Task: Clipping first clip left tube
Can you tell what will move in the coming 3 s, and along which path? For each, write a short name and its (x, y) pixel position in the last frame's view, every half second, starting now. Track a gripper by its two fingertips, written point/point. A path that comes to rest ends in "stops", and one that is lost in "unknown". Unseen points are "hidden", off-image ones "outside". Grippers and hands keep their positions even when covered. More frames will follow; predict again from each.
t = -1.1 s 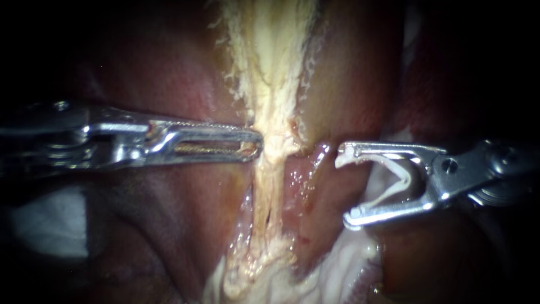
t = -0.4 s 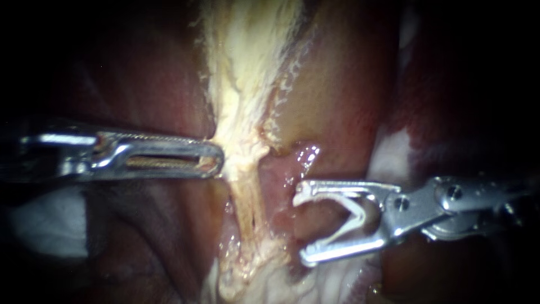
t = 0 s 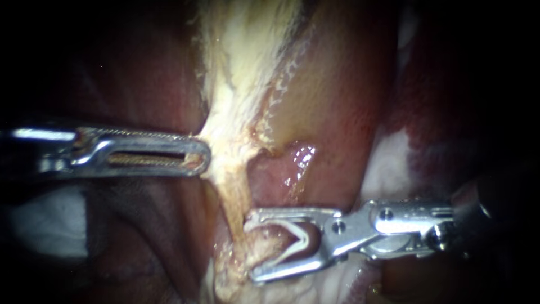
white surgical clip: (279, 242) (256, 239) (252, 239) (242, 251) (234, 264) (232, 263) (230, 262)
left gripper: (209, 153)/(208, 161) (210, 162)/(208, 170) (212, 166)/(210, 174) (213, 166)/(212, 174) stops
right gripper: (249, 215)/(251, 277) (230, 215)/(231, 272) (231, 213)/(225, 270) (220, 226)/(215, 283) (206, 242)/(209, 294) (204, 248)/(206, 282) (201, 255)/(202, 271)

